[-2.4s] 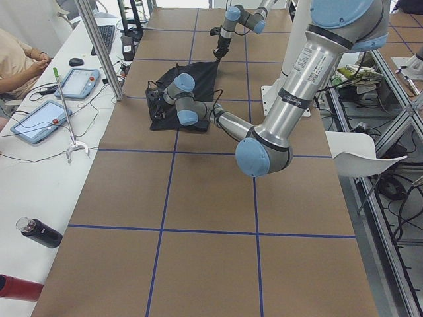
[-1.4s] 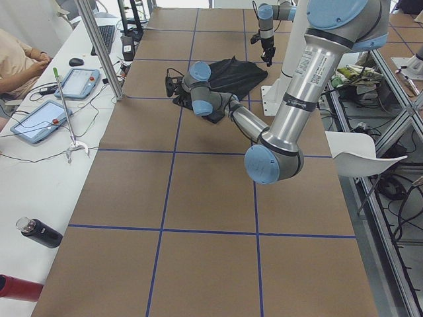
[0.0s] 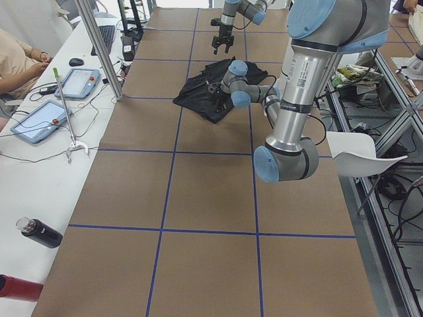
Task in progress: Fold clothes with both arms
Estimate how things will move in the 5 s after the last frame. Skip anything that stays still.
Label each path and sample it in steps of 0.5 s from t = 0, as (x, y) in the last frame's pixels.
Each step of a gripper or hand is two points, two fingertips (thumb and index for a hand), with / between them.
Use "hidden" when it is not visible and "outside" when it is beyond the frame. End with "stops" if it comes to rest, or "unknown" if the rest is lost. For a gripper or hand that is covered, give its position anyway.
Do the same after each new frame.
black garment: (219, 88) (219, 88) (219, 88) (219, 88) (219, 88) (216, 89) (207, 93) (196, 98) (186, 103) stops
person's right hand: (44, 63)/(48, 65) (44, 63)/(48, 65) (44, 63)/(48, 65) (44, 63)/(48, 65) (44, 63)/(48, 64) (44, 63)/(48, 64) (40, 60)/(44, 61) (35, 56)/(40, 57) (30, 52)/(35, 54) outside outside
robot's left gripper: (216, 111)/(213, 104) (217, 118)/(214, 111) (217, 122)/(214, 116) (217, 123)/(214, 118) (215, 122)/(215, 120) (208, 119)/(208, 118) (179, 117)/(179, 117) (145, 112)/(145, 111) (134, 110)/(134, 106) (148, 120)/(151, 105) (157, 124)/(159, 108)
robot's right gripper: (216, 53)/(226, 52) (211, 54)/(221, 53) (210, 55)/(220, 53) (210, 55)/(220, 53) (210, 55)/(220, 53) (210, 55)/(220, 53) (209, 54)/(219, 52) (208, 54)/(218, 52) (206, 57)/(216, 55) (216, 74)/(223, 69) (226, 86)/(227, 78)

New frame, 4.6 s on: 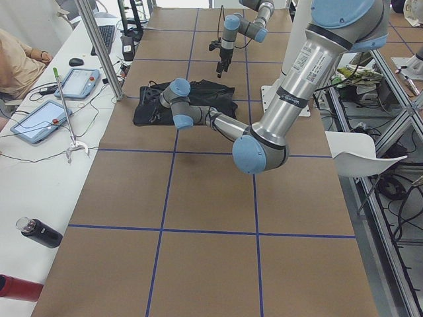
robot's left gripper: (151, 121)/(153, 106) (157, 124)/(159, 108) (158, 125)/(160, 110) (158, 127)/(160, 111) (158, 127)/(160, 111) (159, 126)/(160, 111) (159, 126)/(161, 111) (160, 125)/(162, 109) stops
robot's right gripper: (218, 76)/(225, 70) (226, 86)/(227, 79) (228, 89)/(227, 83) (229, 89)/(228, 86) (228, 85)/(228, 85) (236, 83)/(236, 83) (236, 81)/(236, 78) (229, 82)/(228, 73) (227, 86)/(225, 77) (228, 85)/(225, 75) (228, 83)/(224, 73)

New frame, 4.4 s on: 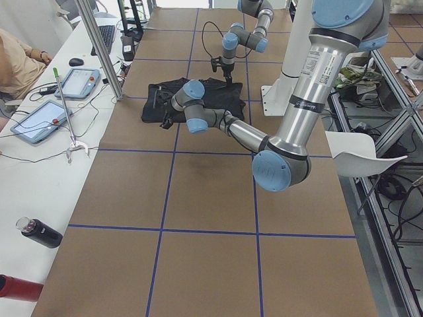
robot's left gripper: (161, 125)/(163, 109) (162, 126)/(164, 110) (163, 124)/(165, 108) (169, 125)/(171, 109) (173, 127)/(175, 111) stops
robot's right gripper: (228, 86)/(225, 76) (228, 84)/(224, 73) (229, 74)/(226, 64) (225, 79)/(221, 69) (222, 86)/(219, 74) (222, 87)/(219, 75) (220, 85)/(217, 74) (217, 79)/(214, 68) (213, 74)/(210, 64) (202, 85)/(201, 74) (193, 81)/(191, 70)

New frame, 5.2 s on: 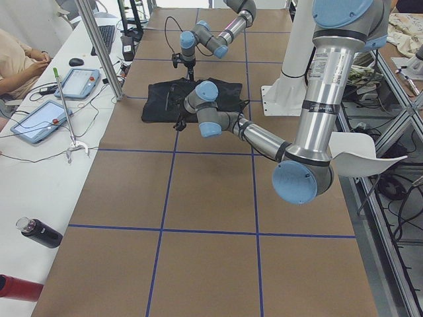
robot's left gripper: (175, 127)/(177, 110) (175, 125)/(177, 109) (175, 125)/(177, 108) (175, 125)/(177, 108) (175, 125)/(177, 108) (175, 125)/(177, 108) (175, 124)/(177, 108) (175, 124)/(178, 107) (176, 123)/(178, 106) (178, 122)/(178, 105) (201, 109)/(199, 93)
robot's right gripper: (192, 79)/(190, 68) (198, 74)/(201, 65) (208, 77)/(217, 74) (219, 80)/(231, 79) (226, 84)/(237, 82) (227, 85)/(238, 83) (228, 86)/(238, 83) (230, 86)/(235, 85) (231, 86)/(234, 85) (232, 83)/(233, 83) (236, 78)/(236, 77)

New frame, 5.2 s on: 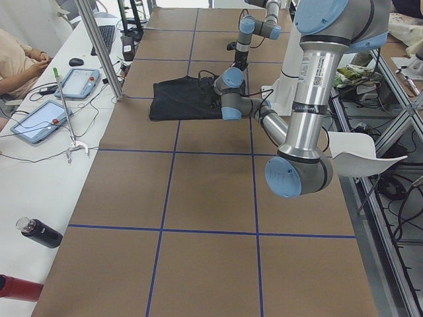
black garment: (199, 98) (200, 98) (200, 98) (201, 98) (202, 98) (205, 97) (208, 97) (212, 96) (216, 95) (221, 95) (221, 95)
robot's left gripper: (211, 104)/(208, 88) (238, 109)/(233, 95) (248, 115)/(242, 103) (248, 116)/(244, 107) (247, 113)/(246, 111) (248, 110)/(248, 110) (253, 100)/(252, 100) (259, 88)/(259, 87) (266, 78)/(266, 78) (266, 71)/(266, 71) (252, 78)/(252, 78)
robot's right gripper: (236, 77)/(237, 76) (238, 77)/(238, 76) (238, 77)/(239, 77) (238, 77)/(239, 77) (238, 77)/(239, 77) (238, 77)/(239, 76) (241, 72)/(241, 72) (251, 65)/(252, 65) (258, 56)/(259, 56) (252, 53)/(252, 52) (236, 57)/(237, 57)

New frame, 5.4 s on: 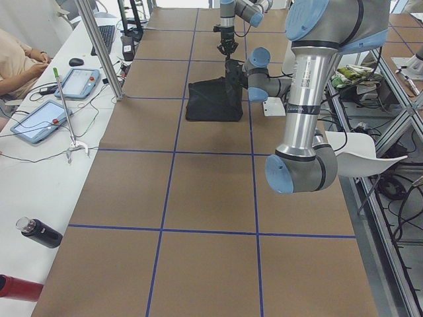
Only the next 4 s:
robot's left gripper: (239, 83)/(239, 83) (218, 88)/(218, 88) (188, 105)/(187, 102) (170, 117)/(165, 104) (176, 111)/(173, 94) (181, 122)/(186, 106) (174, 150)/(185, 135) (168, 183)/(183, 166) (171, 196)/(183, 177)
robot's right gripper: (227, 60)/(228, 60) (218, 64)/(219, 63) (195, 73)/(197, 72) (170, 69)/(181, 66) (176, 55)/(187, 53) (189, 35)/(196, 31) (200, 14)/(203, 9) (211, 2)/outside outside

